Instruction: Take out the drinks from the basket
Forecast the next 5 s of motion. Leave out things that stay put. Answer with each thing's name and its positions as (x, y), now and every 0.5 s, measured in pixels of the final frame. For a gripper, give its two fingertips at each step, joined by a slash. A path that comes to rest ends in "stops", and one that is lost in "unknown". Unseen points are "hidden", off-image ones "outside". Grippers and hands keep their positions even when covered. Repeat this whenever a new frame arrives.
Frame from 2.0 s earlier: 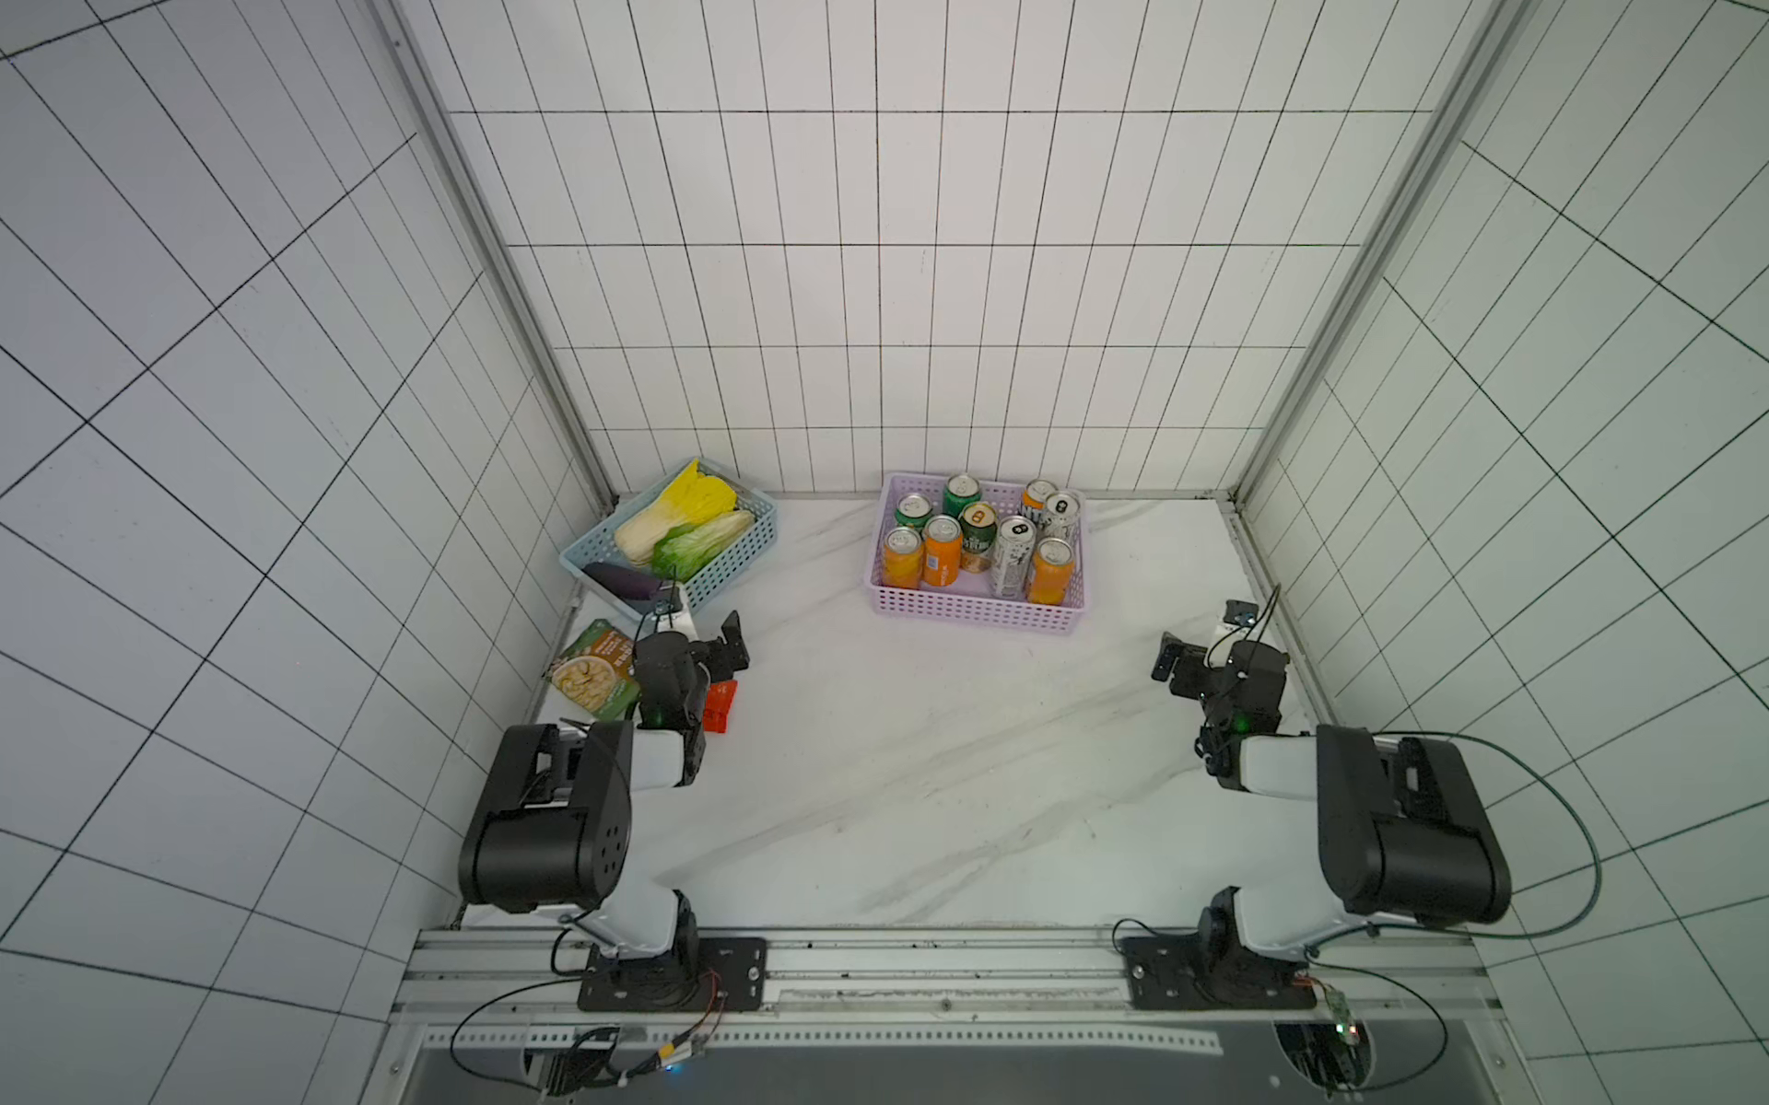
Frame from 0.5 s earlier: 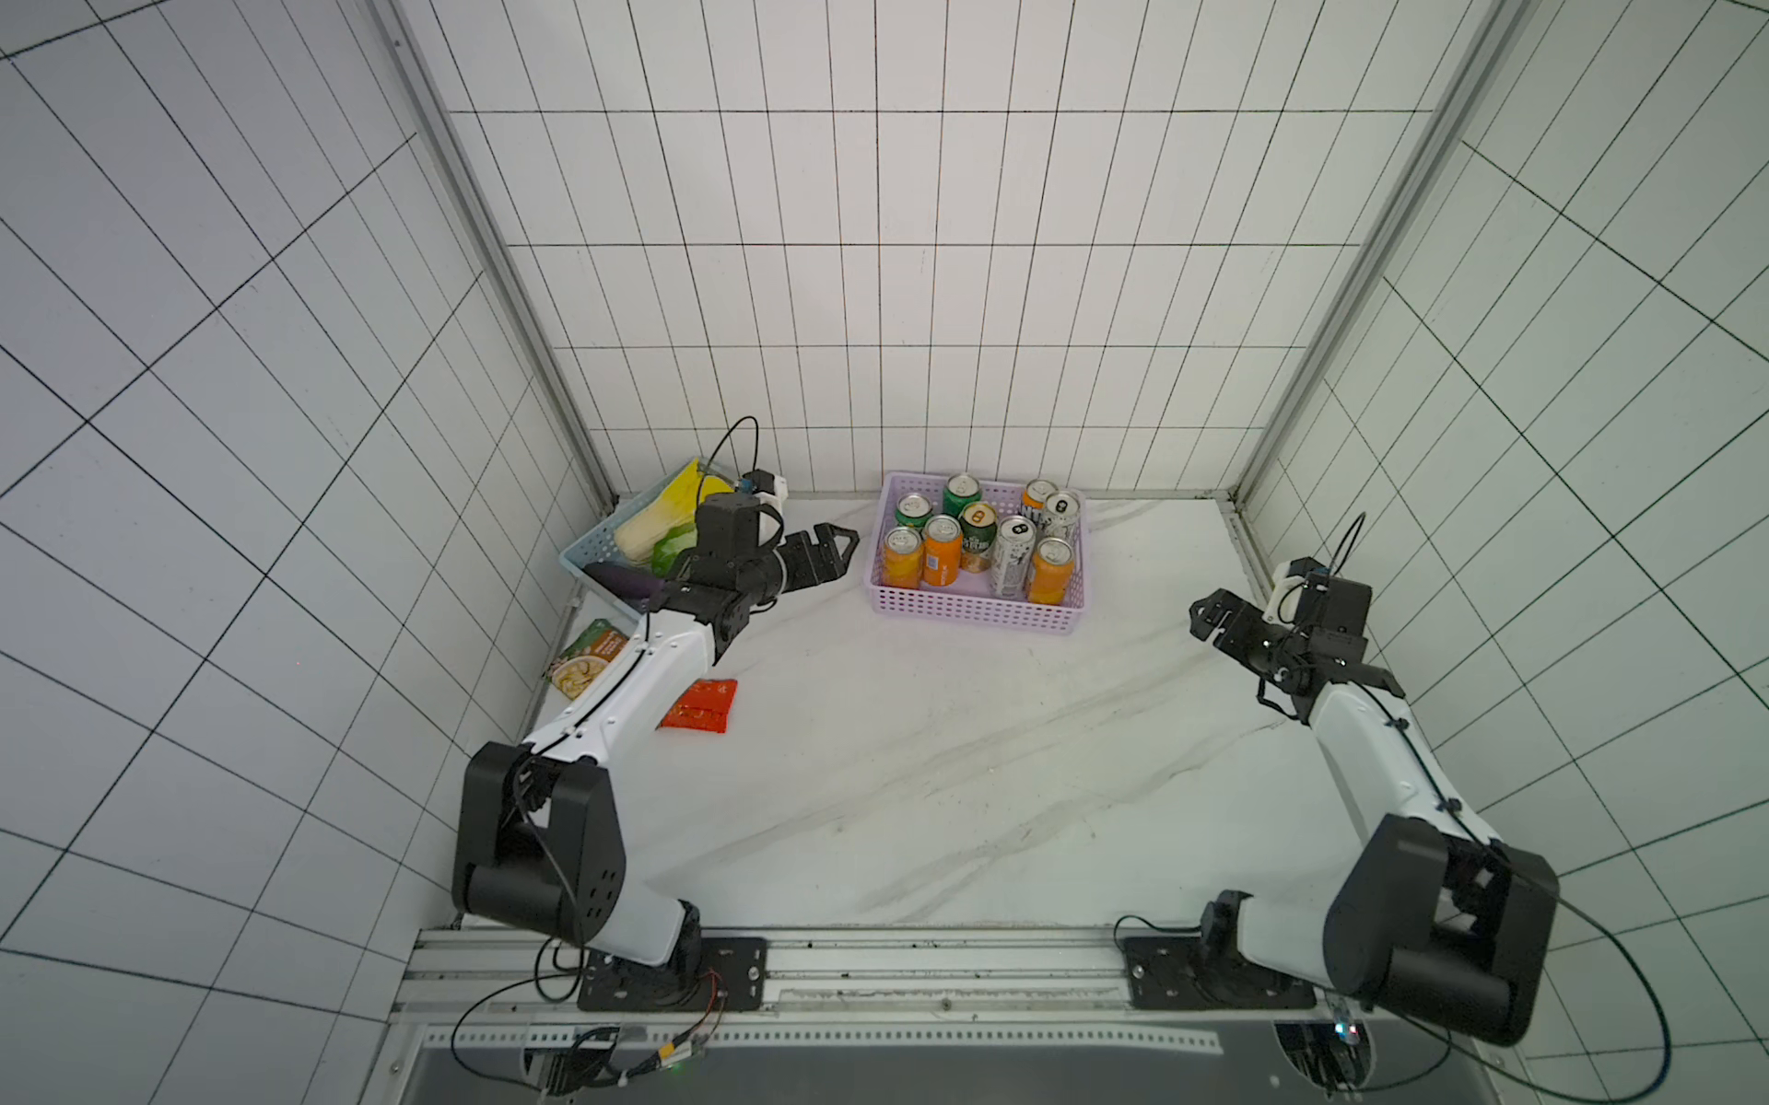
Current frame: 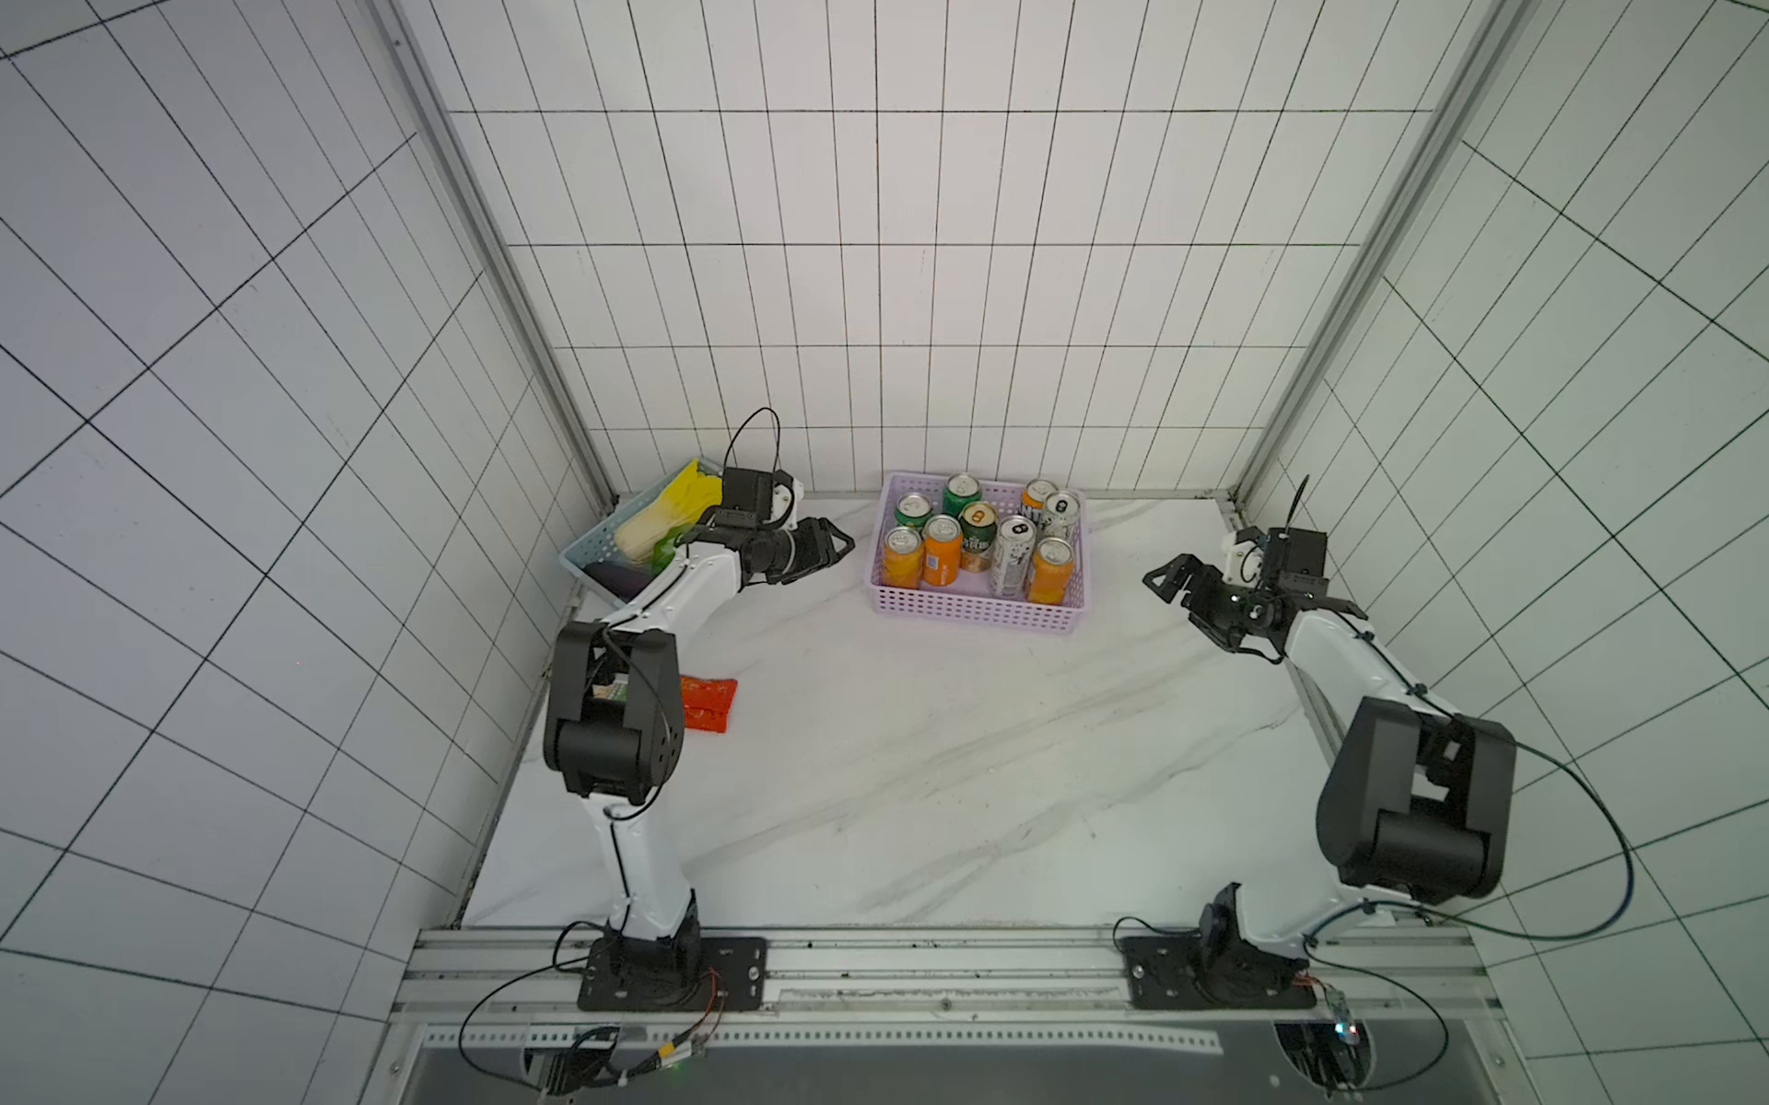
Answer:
purple plastic basket: (978, 552) (978, 552) (978, 552) (978, 552) (976, 564) (962, 591) (964, 623) (967, 641) stops
light orange can: (901, 558) (901, 558) (901, 558) (901, 558) (898, 569) (882, 602) (878, 642) (879, 663) stops
orange Fanta can: (943, 550) (943, 550) (943, 550) (943, 550) (937, 561) (923, 591) (921, 627) (920, 644) stops
green Sprite can: (915, 522) (915, 522) (915, 522) (915, 522) (909, 533) (890, 564) (886, 599) (884, 619) (884, 619) (884, 619) hidden
tall silver can: (1012, 555) (1012, 555) (1012, 555) (1012, 555) (1009, 566) (995, 594) (997, 629) (998, 646) stops
green Sprite can: (962, 506) (962, 506) (962, 506) (962, 506) (956, 514) (940, 539) (938, 570) (937, 588) stops
green and gold can: (976, 536) (976, 536) (976, 536) (976, 536) (973, 547) (959, 575) (959, 606) (959, 624) stops
light orange can: (1050, 569) (1050, 569) (1050, 569) (1050, 569) (1048, 580) (1036, 611) (1038, 646) (1039, 666) stops
orange Fanta can: (1034, 511) (1034, 511) (1034, 511) (1034, 511) (1031, 519) (1017, 541) (1019, 571) (1020, 588) stops
tall silver can: (1059, 528) (1059, 528) (1059, 528) (1059, 528) (1053, 539) (1039, 564) (1043, 593) (1045, 611) stops
robot's left gripper: (824, 560)/(853, 547) (852, 575)/(874, 564) (872, 575)/(882, 569) (878, 572)/(881, 571) (873, 583)/(876, 582) (855, 619)/(858, 618) (848, 663)/(851, 662) (847, 689)/(859, 685) (814, 668)/(863, 661) (849, 635)/(910, 651) (858, 645)/(905, 662)
robot's right gripper: (1146, 578)/(1189, 615) (1100, 556)/(1136, 594) (1077, 563)/(1101, 590) (1074, 570)/(1084, 580) (1073, 580)/(1078, 584) (1060, 608)/(1065, 612) (1061, 644)/(1067, 647) (1064, 666)/(1078, 672) (1112, 656)/(1160, 670) (1147, 654)/(1219, 669) (1146, 661)/(1220, 677)

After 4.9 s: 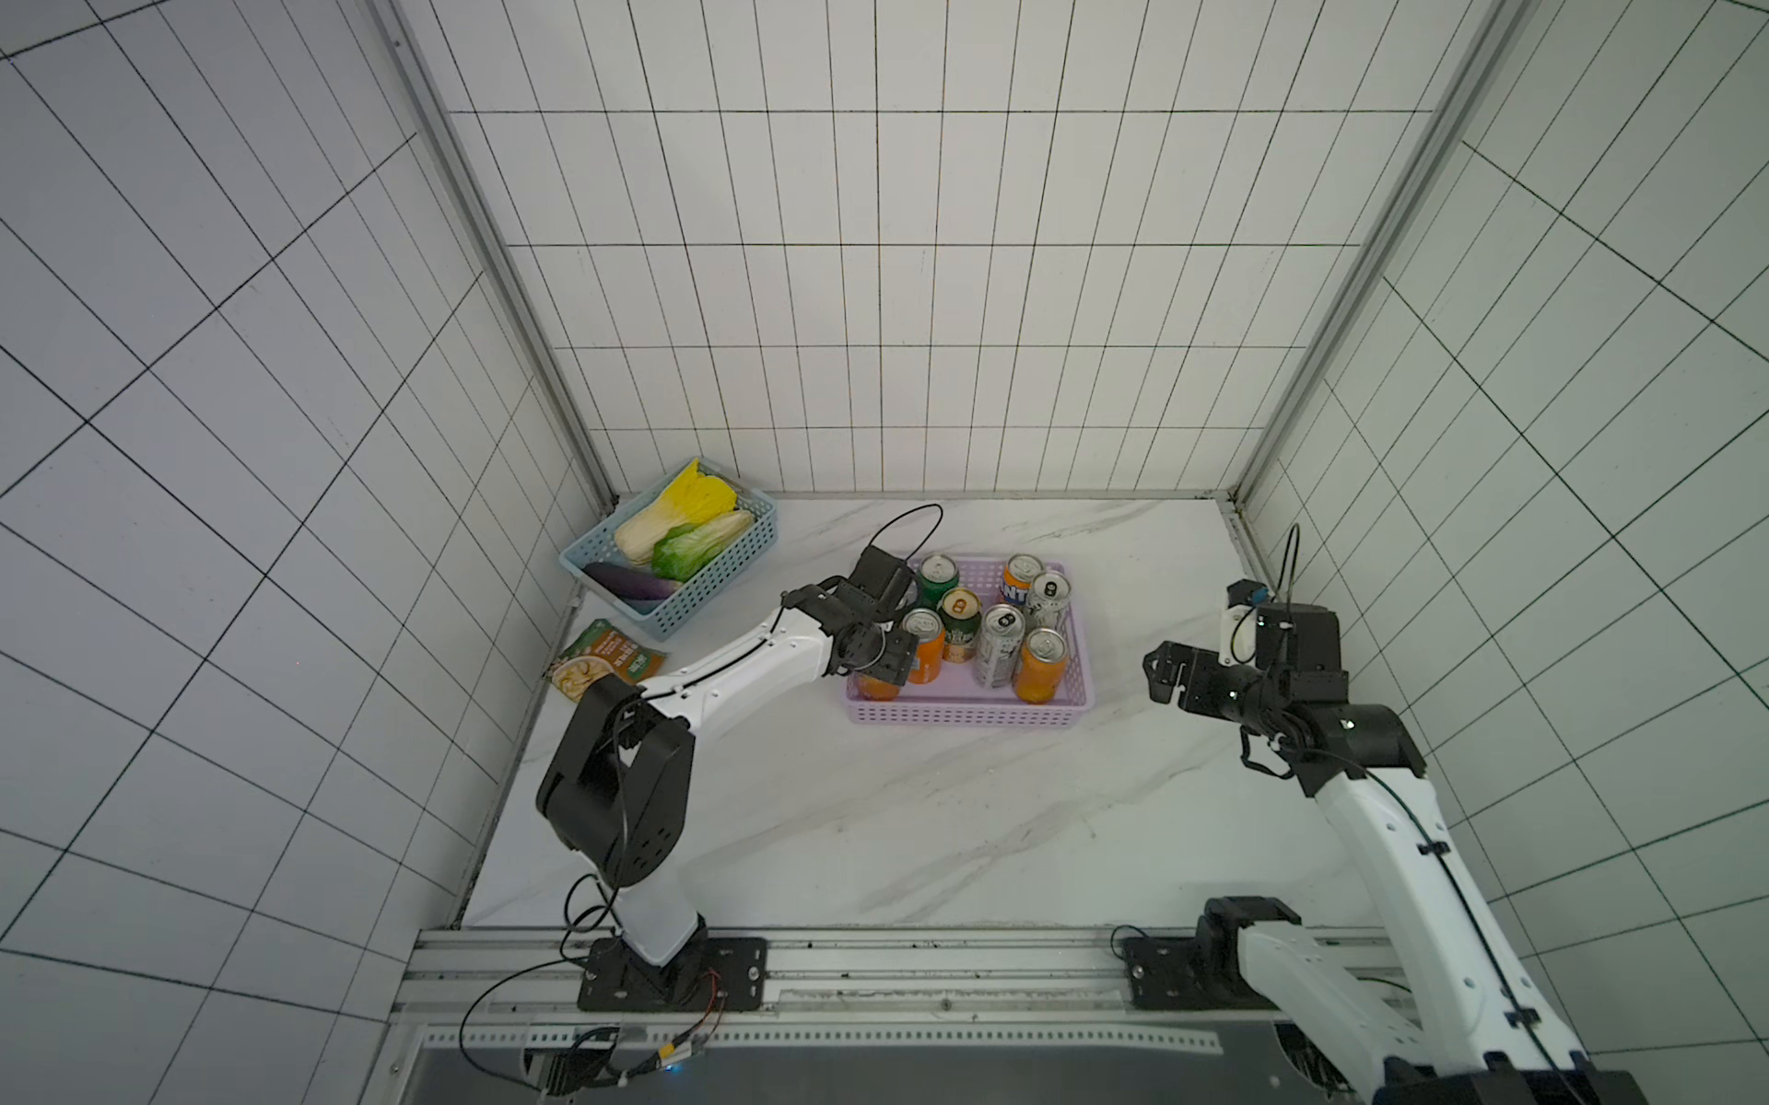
light orange can: (879, 663) (879, 663) (876, 663) (868, 649) (825, 686) (791, 718) (795, 729) (799, 739) stops
robot's left gripper: (856, 644)/(904, 661) (861, 651)/(902, 667) (859, 655)/(898, 670) (845, 632)/(888, 646) (786, 648)/(834, 661) (761, 711)/(809, 719) (772, 731)/(818, 735) (776, 737)/(821, 741) (766, 725)/(828, 729) (796, 645)/(868, 655) (865, 625)/(930, 642)

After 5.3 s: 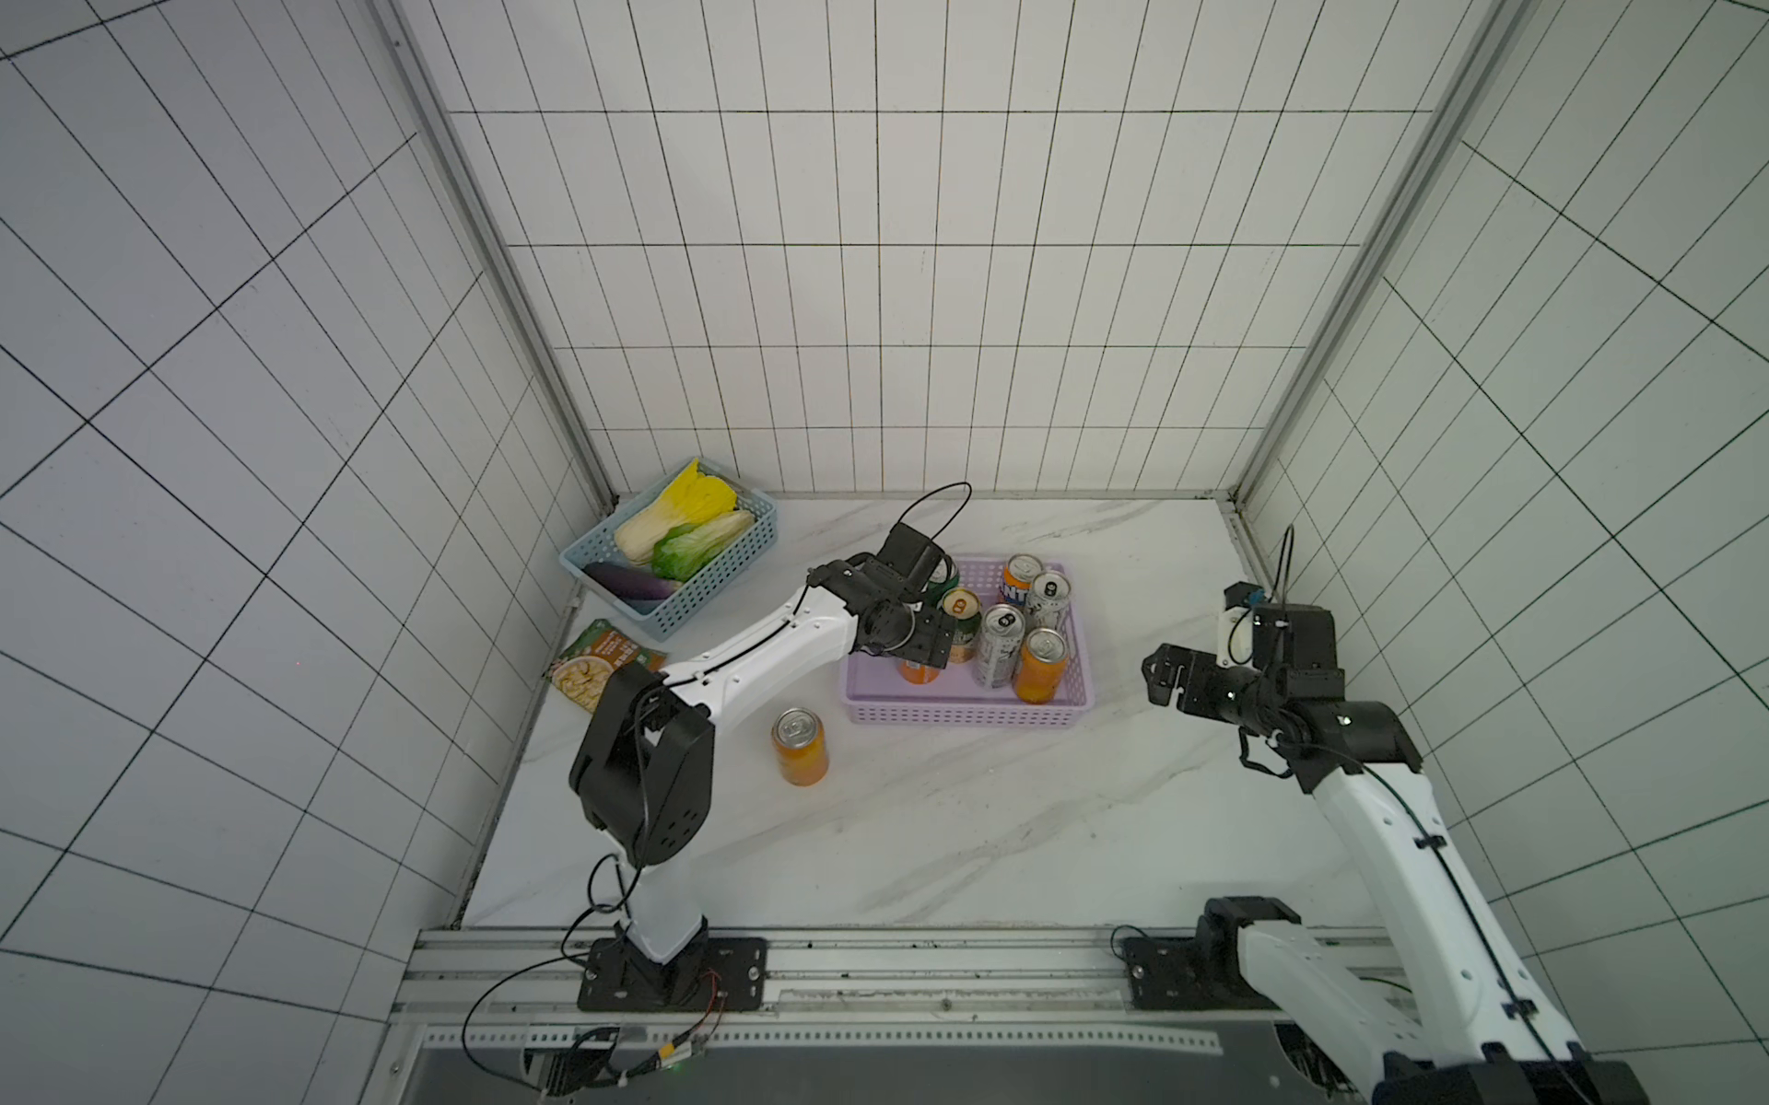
orange Fanta can: (920, 644) (920, 644) (920, 645) (920, 649) (917, 646) (908, 639) (890, 675) (873, 715) (872, 725) (871, 736) (872, 740)
robot's left gripper: (884, 630)/(945, 647) (895, 631)/(952, 648) (904, 632)/(953, 648) (906, 633)/(946, 646) (899, 630)/(939, 642) (889, 619)/(933, 633) (858, 652)/(905, 668) (848, 692)/(894, 708) (844, 717)/(889, 732) stops

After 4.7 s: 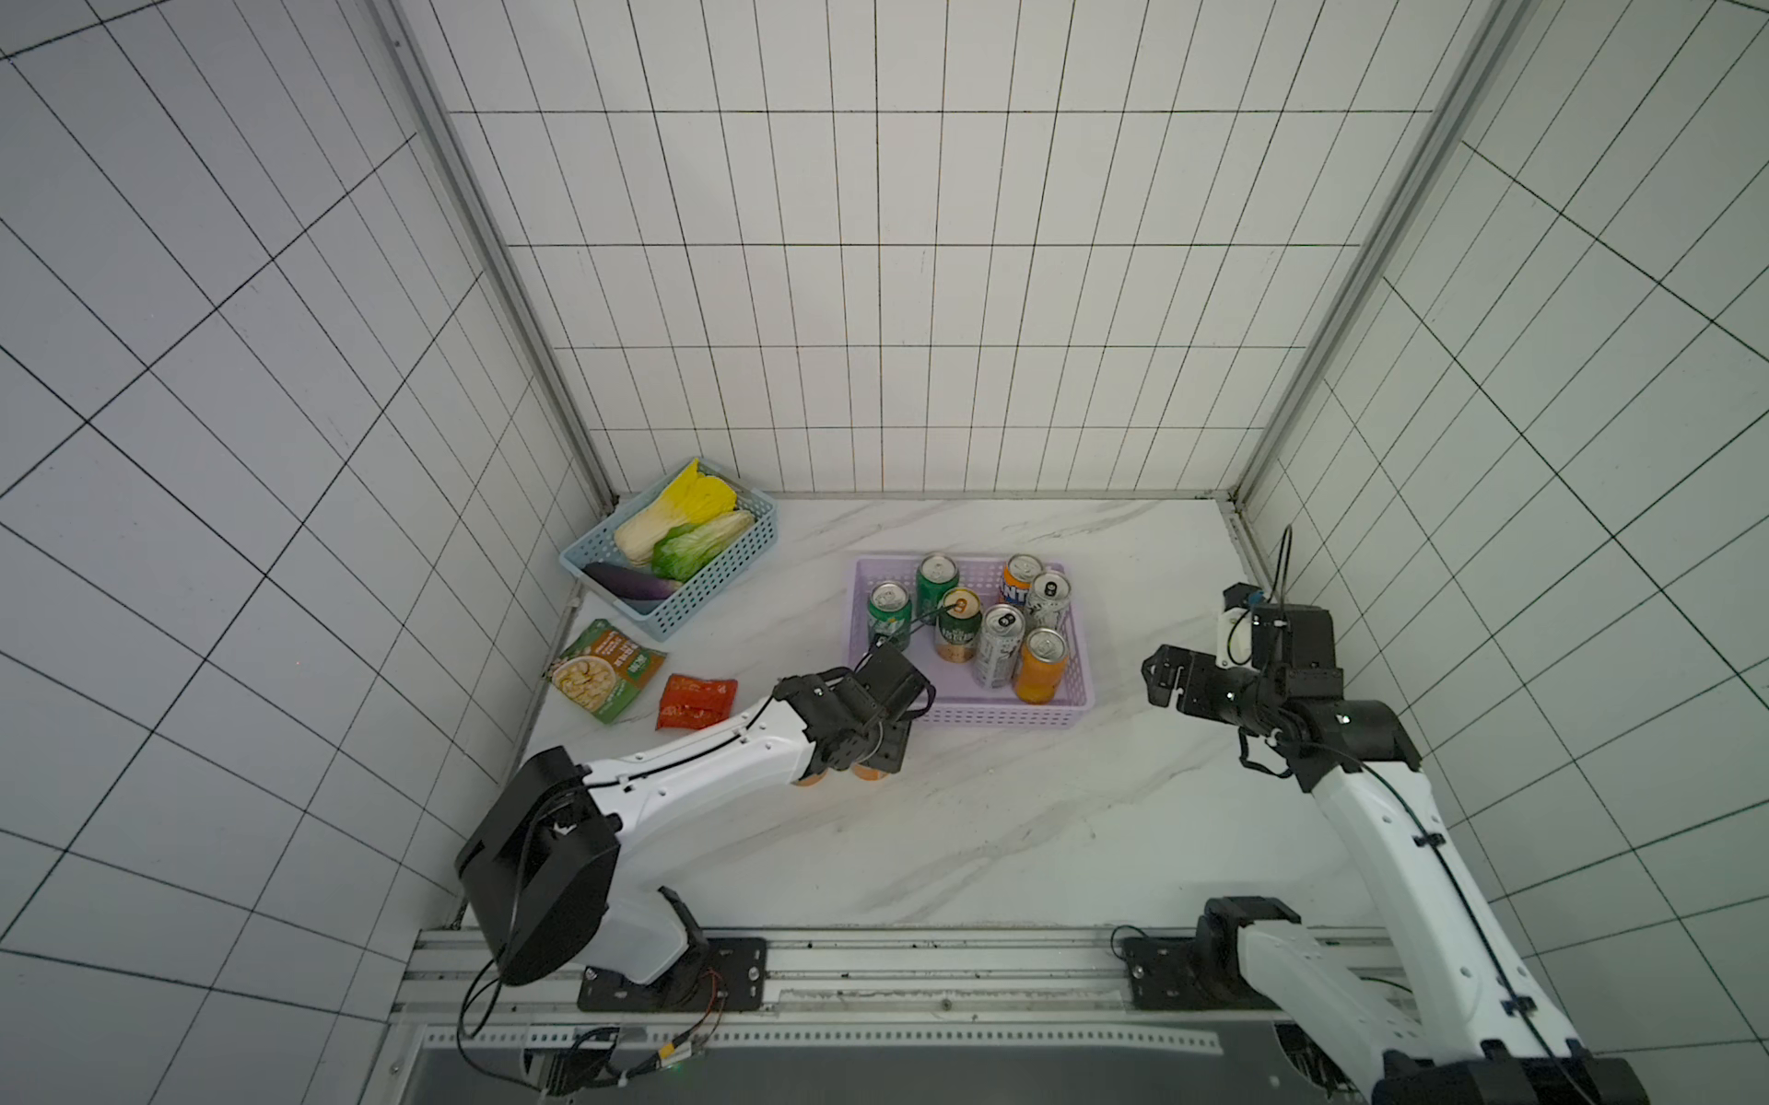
green Sprite can: (887, 619) (887, 619) (887, 619) hidden (887, 619) (887, 619) (887, 619) (889, 619) (890, 630) (901, 628) (926, 660)
robot's left gripper: (851, 726)/(895, 739) (848, 721)/(902, 735) (840, 691)/(909, 708) (840, 637)/(912, 655) (848, 598)/(915, 613) (864, 587)/(924, 601) (869, 603)/(918, 616) (874, 603)/(913, 613) (873, 609)/(911, 619) (883, 605)/(925, 619) (898, 621)/(942, 641)

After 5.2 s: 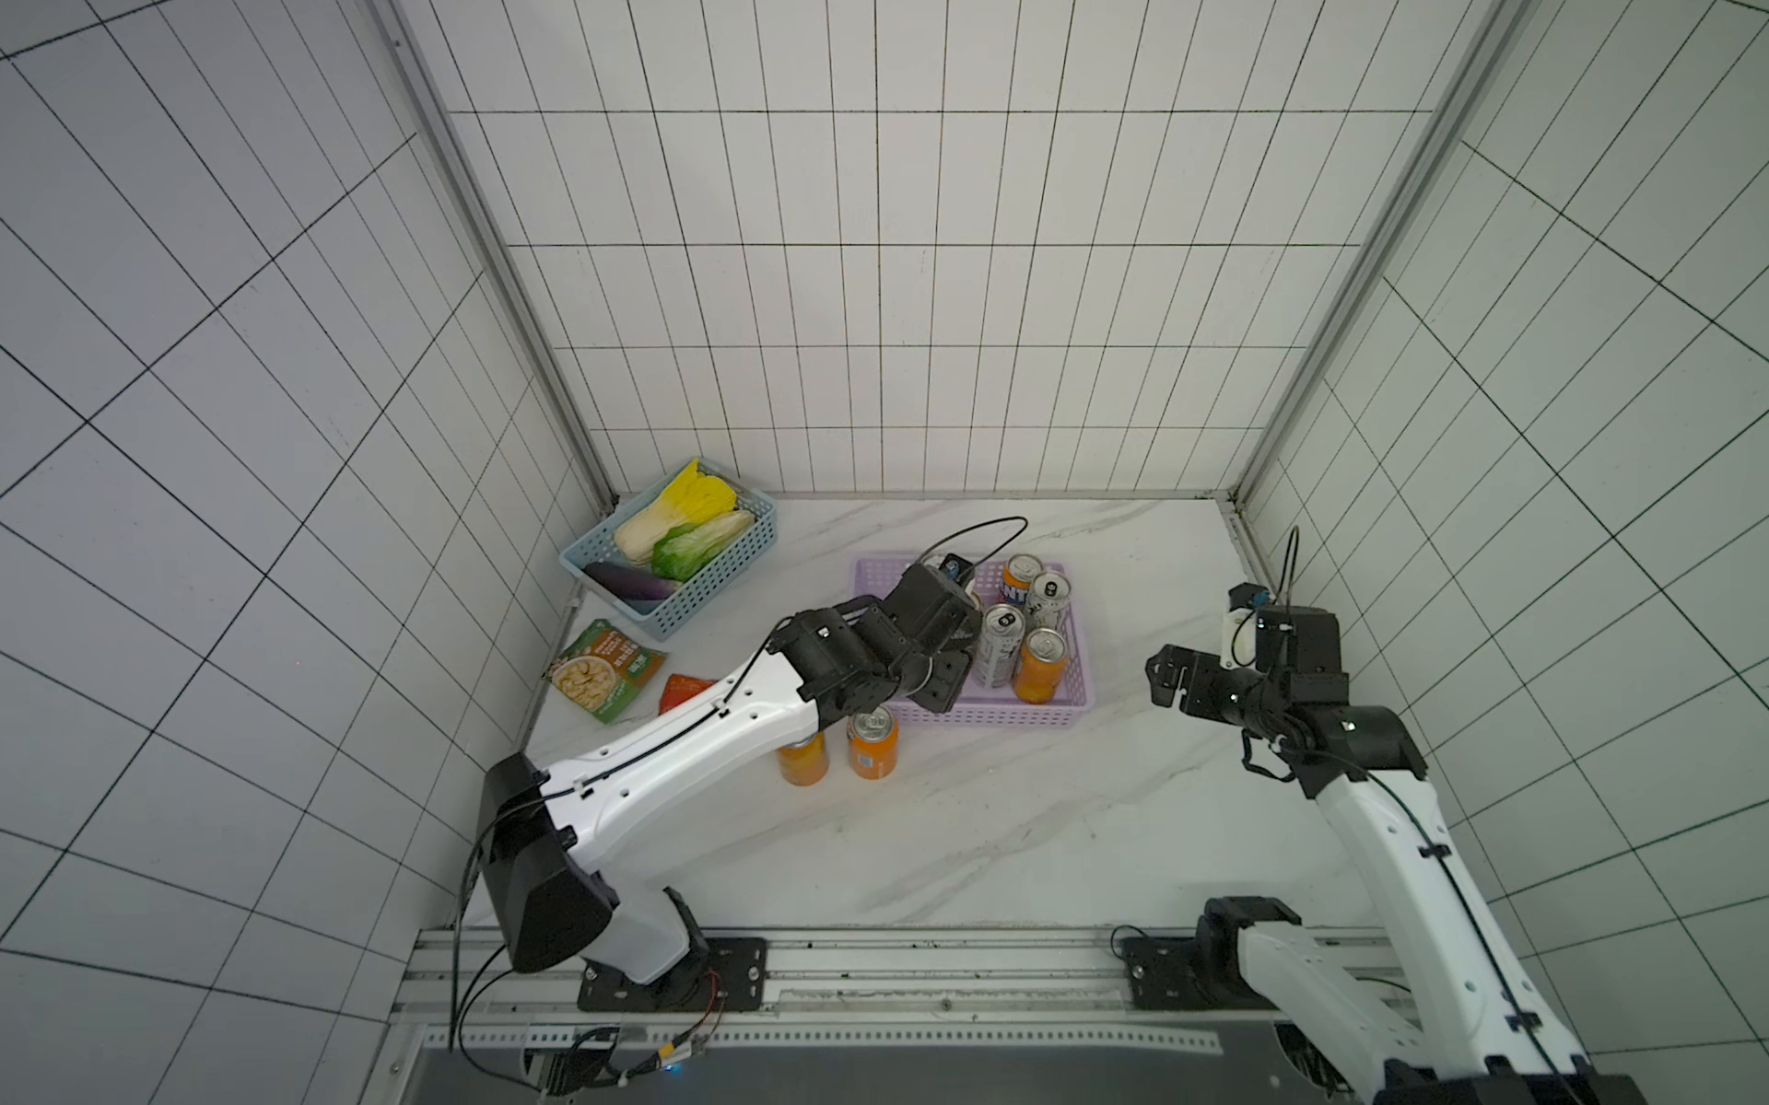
green Sprite can: (937, 677) (945, 707) (943, 724) (944, 731) stops
robot's left gripper: (914, 642)/(959, 667) (926, 672)/(970, 698) (929, 691)/(972, 716) (932, 707)/(973, 731) (932, 716)/(972, 739) (931, 714)/(977, 740) (921, 699)/(981, 731) (911, 673)/(979, 708) (806, 599)/(881, 615) (738, 590)/(813, 588) (725, 597)/(798, 592)
robot's right gripper: (1149, 665)/(1222, 682) (1149, 665)/(1223, 682) (1149, 665)/(1223, 682) (1149, 665)/(1223, 682) (1149, 665)/(1223, 682) (1149, 665)/(1223, 682) (1149, 665)/(1223, 682) (1149, 665)/(1223, 682) (1149, 667)/(1223, 684) (1147, 652)/(1221, 669) (1105, 617)/(1178, 623)

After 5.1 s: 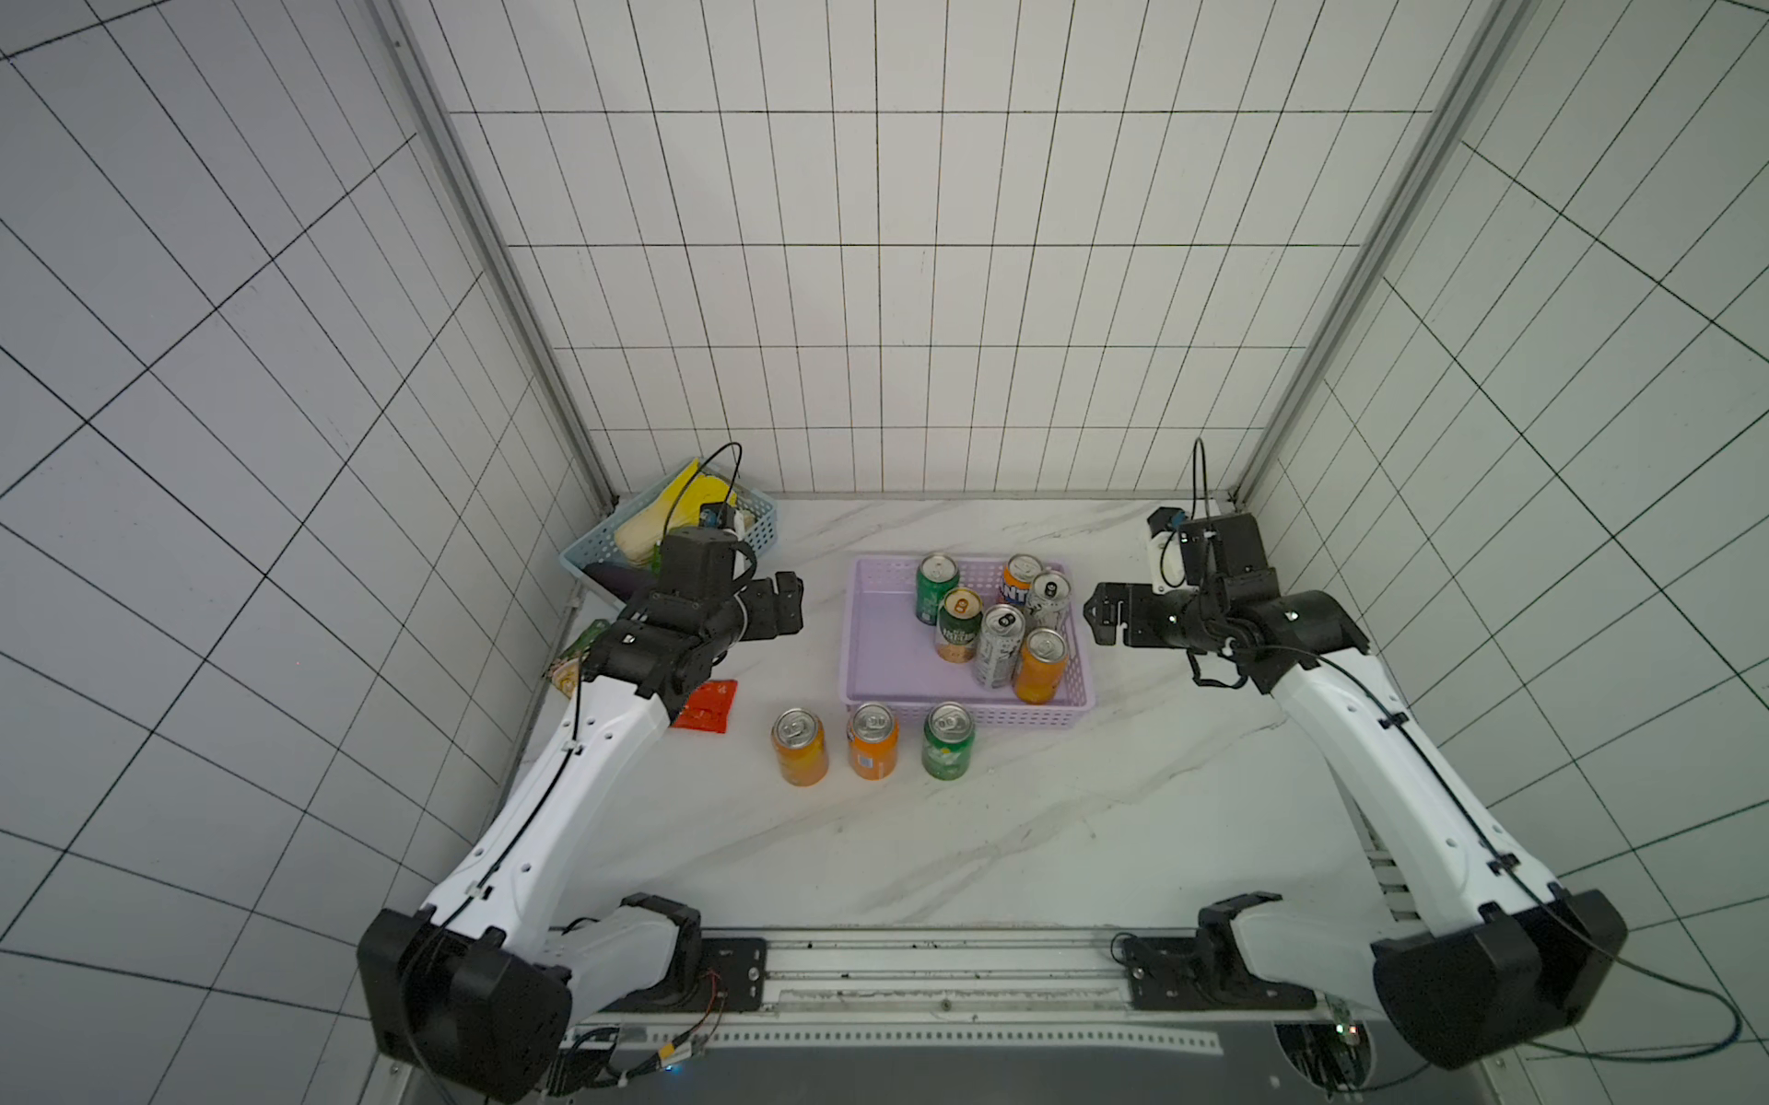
tall silver can: (998, 646) (998, 646) (998, 646) (998, 646) (998, 646) (998, 641) (1001, 628) (1011, 629) (1028, 663) (1039, 716) (1028, 718)
robot's right gripper: (1085, 610)/(1158, 612) (1000, 612)/(1064, 595) (981, 632)/(1036, 613) (976, 636)/(1027, 618) (980, 640)/(1021, 625) (981, 639)/(1019, 626) (984, 618)/(1022, 604) (996, 609)/(1036, 591) (1016, 655)/(1058, 633) (1025, 707)/(1067, 688) (1009, 713)/(1050, 695)

